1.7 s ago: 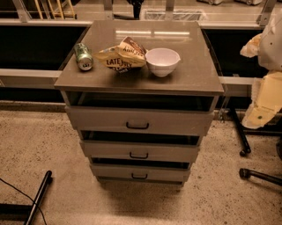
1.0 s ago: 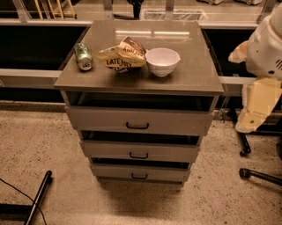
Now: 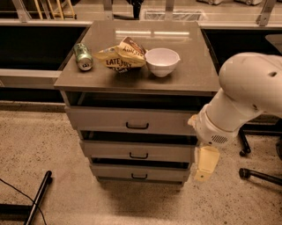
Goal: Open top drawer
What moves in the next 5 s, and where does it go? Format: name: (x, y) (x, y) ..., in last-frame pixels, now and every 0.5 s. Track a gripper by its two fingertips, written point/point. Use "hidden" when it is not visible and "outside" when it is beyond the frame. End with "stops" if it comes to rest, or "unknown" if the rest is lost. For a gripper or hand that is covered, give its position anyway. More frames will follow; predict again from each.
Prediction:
robot gripper with yellow fingers: (189, 122)/(198, 179) (191, 119)/(199, 178) (190, 116)/(197, 175) (189, 112)/(194, 171) (186, 111)/(190, 167) (184, 111)/(185, 163) (182, 111)/(179, 160) (183, 107)/(179, 156) (182, 104)/(178, 152) (183, 103)/(180, 149) (183, 105)/(180, 148)

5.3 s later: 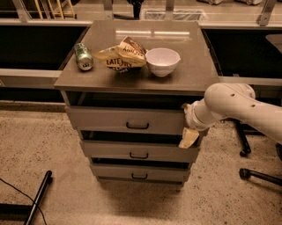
grey top drawer: (139, 112) (139, 114) (138, 117) (139, 117) (139, 116) (139, 117) (138, 119) (138, 120) stops
robot gripper with yellow fingers: (183, 106)/(181, 147) (183, 110)/(182, 146) (184, 116)/(184, 147) (185, 113)/(186, 154) (185, 110)/(186, 156) (184, 113)/(185, 157) (182, 119)/(183, 157) (181, 121)/(183, 155) (181, 121)/(185, 160) (181, 122)/(187, 165) (181, 123)/(186, 167)

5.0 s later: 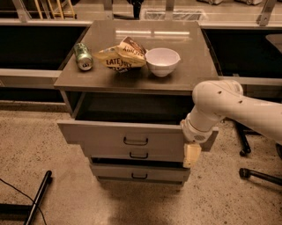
grey top drawer: (138, 121) (137, 127) (136, 136) (136, 134) (136, 133) (136, 133) (136, 133) (136, 133) (136, 133) (136, 133) (136, 136)
robot gripper with yellow fingers: (181, 123)/(186, 167) (181, 137)/(185, 165) (182, 152)/(186, 167) (179, 143)/(184, 167) (180, 127)/(190, 175) (179, 120)/(190, 164) (177, 120)/(183, 139) (178, 124)/(180, 127) (181, 126)/(183, 129) (180, 136)/(182, 140) (177, 140)/(182, 153)

